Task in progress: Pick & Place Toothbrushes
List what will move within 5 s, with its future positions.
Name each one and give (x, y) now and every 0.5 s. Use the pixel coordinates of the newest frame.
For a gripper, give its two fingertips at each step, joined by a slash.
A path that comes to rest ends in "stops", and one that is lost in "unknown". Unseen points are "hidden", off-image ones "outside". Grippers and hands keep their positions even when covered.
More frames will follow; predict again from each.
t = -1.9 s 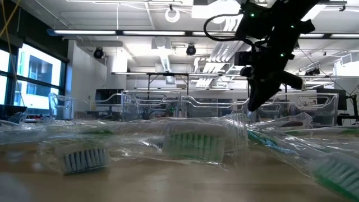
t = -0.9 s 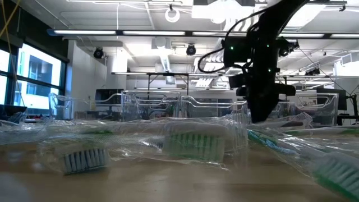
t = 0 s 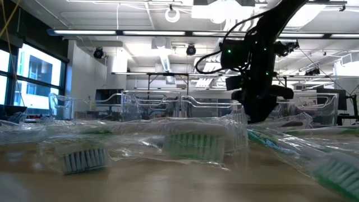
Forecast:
robot's right gripper: (255, 129)/(251, 128) (258, 136)/(253, 135) (257, 136)/(255, 136) (257, 136)/(256, 136) (256, 133)/(255, 133) (255, 119)/(255, 119) (255, 119)/(255, 119) (255, 119)/(254, 118) (251, 118)/(248, 118) (253, 118)/(248, 118) (258, 125)/(254, 123)

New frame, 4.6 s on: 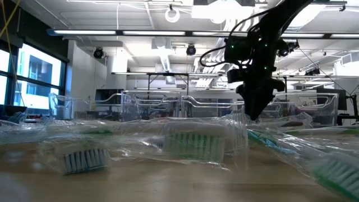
robot's right gripper: (253, 118)/(249, 118) (258, 125)/(254, 123) (257, 120)/(253, 117) (253, 123)/(250, 120) (245, 124)/(245, 124) (236, 120)/(236, 120) (243, 132)/(243, 132) (259, 130)/(259, 130) (268, 104)/(268, 104) (262, 105)/(262, 105) (258, 104)/(261, 106)

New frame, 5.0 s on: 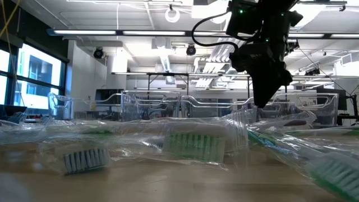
wrapped dark blue toothbrush: (265, 124) (265, 124) (265, 124) (265, 124) (265, 124) (265, 123) (263, 114) (261, 105) (241, 45) (223, 2) (220, 2)
robot's right gripper: (258, 104)/(261, 106) (258, 107)/(262, 110) (253, 110)/(259, 113) (247, 111)/(255, 115) (253, 127)/(260, 128) (254, 135)/(259, 135) (256, 132)/(256, 132) (249, 109)/(250, 110) (221, 33)/(221, 34) outside outside

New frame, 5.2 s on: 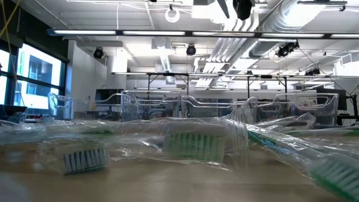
wrapped dark blue toothbrush: (220, 3) (220, 3) (219, 3) (215, 5) (211, 7) (210, 6) (210, 6) (196, 11) (148, 29) (123, 54) (100, 74)
robot's left gripper: outside outside outside outside outside outside outside outside (154, 25)/(154, 25) (129, 50)/(130, 50) (99, 73)/(99, 73)
robot's right gripper: outside outside outside outside outside outside outside outside/(208, 1) outside/(221, 13) (217, 17)/(217, 27) (213, 28)/(213, 36)

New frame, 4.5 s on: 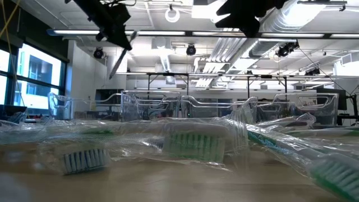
wrapped dark blue toothbrush: (123, 54) (100, 74) (92, 90) (92, 103) (92, 116) (93, 119) stops
robot's left gripper: (129, 50)/(130, 50) (99, 73)/(99, 73) (106, 89)/(107, 90) (103, 100)/(104, 100) (105, 100)/(108, 101) (109, 100)/(113, 100) (135, 70)/(138, 70) (161, 9)/(161, 7) outside outside outside
robot's right gripper: (217, 17)/(217, 27) (213, 28)/(213, 36) (212, 29)/(213, 38) (214, 32)/(215, 40) (216, 36)/(217, 44) (212, 31)/(213, 39) (211, 30)/(213, 38) (211, 30)/(213, 38) (210, 27)/(211, 35) (208, 24)/(209, 32) (211, 18)/(210, 27)

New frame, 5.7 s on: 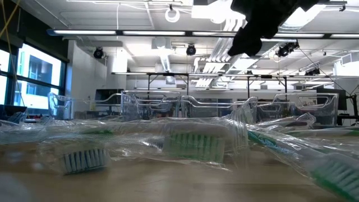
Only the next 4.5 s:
wrapped green and white toothbrush: (258, 128) (258, 128) (258, 128) (258, 128) (258, 128) (257, 129) (255, 129) (240, 88) (233, 38) (232, 14)
robot's right gripper: (235, 47)/(230, 54) (245, 90)/(236, 94) (251, 112)/(240, 112) (248, 123)/(237, 121) (251, 129)/(243, 128) (252, 135)/(241, 133) (246, 134)/(241, 132) (234, 97)/(233, 97) (225, 35)/(225, 35) outside

